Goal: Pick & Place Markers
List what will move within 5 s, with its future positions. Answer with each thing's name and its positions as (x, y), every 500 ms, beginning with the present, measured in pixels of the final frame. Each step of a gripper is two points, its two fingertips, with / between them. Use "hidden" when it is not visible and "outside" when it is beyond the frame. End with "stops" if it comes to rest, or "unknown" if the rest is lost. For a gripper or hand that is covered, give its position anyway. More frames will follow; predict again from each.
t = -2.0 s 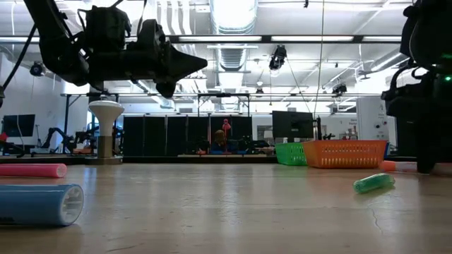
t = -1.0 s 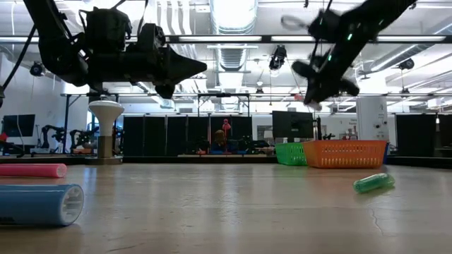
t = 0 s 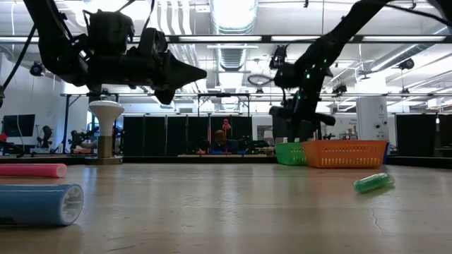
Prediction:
pink highlighter: (27, 170) (27, 170) (27, 170) (27, 170) (27, 170) (27, 170) (50, 164) (107, 149) (165, 134) (227, 129) (241, 128)
robot's left gripper: (206, 74)/(206, 74) (204, 82)/(204, 82) (204, 95)/(204, 93) (173, 101)/(171, 96) (56, 123)/(48, 121) (23, 151)/(13, 150) (13, 165)/(2, 166) (14, 172)/(5, 173) (152, 142)/(150, 141) (227, 142)/(226, 141) (234, 136)/(233, 136)
robot's right gripper: (291, 146)/(299, 147) (297, 123)/(300, 124) (296, 100)/(297, 101) (299, 100)/(300, 101) (297, 101)/(298, 102) (297, 101)/(298, 102) (295, 99)/(296, 100) (296, 98)/(297, 99) (309, 91)/(309, 94) (288, 91)/(288, 101) (259, 102)/(262, 110)

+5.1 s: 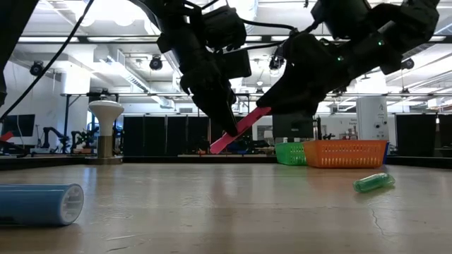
pink highlighter: (241, 128) (242, 127) (294, 117) (335, 117) (343, 133) hidden hidden hidden hidden hidden hidden
translucent green marker: (374, 183) (374, 183) (374, 183) (374, 183) (374, 183) (374, 183) (374, 183) (374, 183) (374, 182) (383, 182) (323, 104)
robot's left gripper: (234, 136)/(233, 136) (236, 135)/(235, 134) (226, 109)/(225, 106) (213, 70)/(211, 62) (207, 79)/(206, 73) (188, 66)/(188, 66) (182, 74)/(182, 74) (184, 72)/(184, 72) (183, 71)/(183, 71) (184, 67)/(184, 67) (181, 76)/(181, 76)
robot's right gripper: (257, 105)/(259, 113) (256, 106)/(257, 109) (310, 98)/(312, 100) (344, 103)/(347, 105) (346, 116)/(352, 121) (350, 109)/(354, 112) (330, 99)/(330, 100) (354, 129)/(383, 141) (361, 173)/(392, 176) (359, 186)/(370, 187) (316, 111)/(321, 112)

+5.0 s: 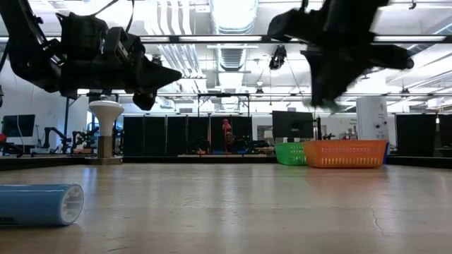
translucent green marker: (323, 104) (344, 109) hidden hidden hidden hidden hidden hidden hidden hidden hidden
robot's left gripper: (181, 76)/(181, 76) (175, 85)/(175, 85) (173, 94)/(173, 94) (181, 92)/(181, 92) (163, 123)/(163, 123) (69, 94)/(72, 90) outside outside stops
robot's right gripper: (316, 111)/(321, 112) (342, 110)/(345, 110) (350, 145)/(353, 144) (339, 144)/(348, 143) (321, 112)/(323, 113) (318, 97)/(319, 97) (321, 101)/(321, 101) stops

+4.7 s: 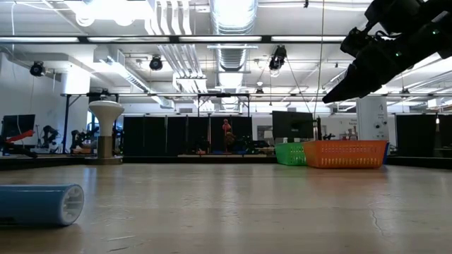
red Expo marker: hidden hidden hidden (222, 143) (225, 157) (227, 166) (227, 166) (239, 156) (269, 132) hidden hidden
blue highlighter: (34, 205) (40, 204) (47, 204) (54, 204) stops
robot's left gripper: outside outside (56, 103)/(56, 105) (200, 150)/(200, 150) (203, 165)/(202, 167) (198, 140)/(198, 139) (192, 90)/(192, 90) (180, 100)/(180, 100) (179, 102)/(179, 102) (177, 104)/(177, 104) (177, 105)/(177, 105)
robot's right gripper: (324, 101)/(324, 101) (324, 101)/(324, 102) (326, 95)/(325, 96) (329, 108)/(329, 109) (328, 108)/(328, 108) (295, 107)/(295, 111) (240, 137)/(241, 137) (231, 171)/(231, 170) (249, 129)/(251, 130) (294, 142)/(297, 142) (294, 138)/(300, 138)

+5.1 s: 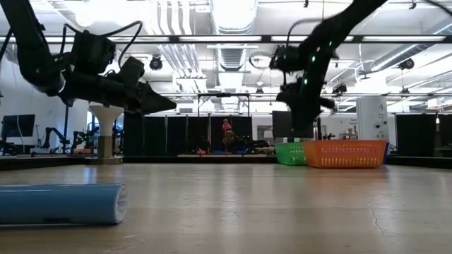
blue highlighter: (54, 204) (54, 204) (54, 204) (54, 204) (54, 204) (64, 198) (226, 134) (247, 123) (250, 121) (251, 119) (280, 127)
robot's left gripper: (176, 106)/(176, 106) (172, 116)/(172, 116) (112, 91)/(112, 91) outside outside outside (174, 145)/(171, 144) (214, 130)/(214, 126) (215, 129)/(215, 125) (213, 128)/(213, 123) (213, 106)/(212, 97)
robot's right gripper: (295, 132)/(301, 132) (288, 113)/(288, 114) (294, 111)/(294, 111) (294, 107)/(294, 108) (296, 105)/(296, 106) (296, 97)/(296, 97) (321, 65)/(321, 66) (298, 95)/(296, 99) (267, 120)/(266, 115) (262, 121)/(262, 118) (294, 113)/(292, 111)

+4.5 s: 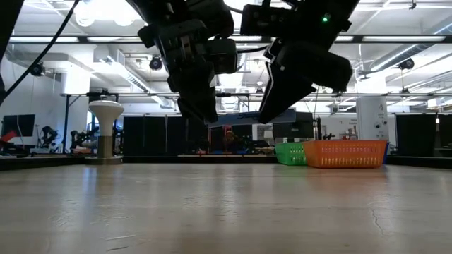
blue highlighter: (251, 119) (280, 127) (309, 135) (338, 143) hidden hidden hidden hidden hidden hidden hidden
robot's left gripper: (213, 128)/(213, 123) (213, 106)/(212, 97) (188, 70)/(188, 68) (162, 70)/(162, 70) (141, 73)/(141, 73) (127, 76)/(127, 76) (121, 76)/(121, 76) (121, 84)/(121, 84) stops
robot's right gripper: (262, 121)/(262, 118) (294, 113)/(292, 111) (345, 125)/(343, 123) (346, 135)/(344, 133) (320, 98)/(319, 98) (331, 77)/(331, 77) (347, 67)/(347, 67) (345, 76)/(345, 76) stops

